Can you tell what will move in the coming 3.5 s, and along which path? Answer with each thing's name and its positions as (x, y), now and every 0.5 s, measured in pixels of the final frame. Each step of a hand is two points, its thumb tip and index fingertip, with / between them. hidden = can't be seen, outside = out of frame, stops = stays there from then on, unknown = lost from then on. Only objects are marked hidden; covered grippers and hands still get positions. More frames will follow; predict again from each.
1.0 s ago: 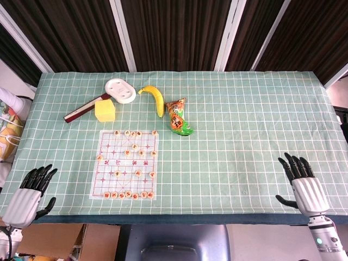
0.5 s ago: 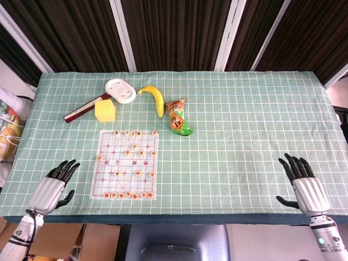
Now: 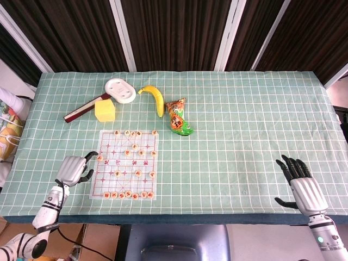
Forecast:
round wooden Chinese chess piece with red character: (99, 158) (99, 158) (99, 158) (100, 159) (101, 158) (110, 152) (114, 150) (113, 151)
left robot hand: (92, 170)/(98, 154) (96, 164)/(99, 153) (99, 164)/(101, 153) (99, 163)/(102, 155) (100, 162)/(102, 154) (110, 156)/(111, 148) (114, 154)/(115, 146) (113, 155)/(114, 148)

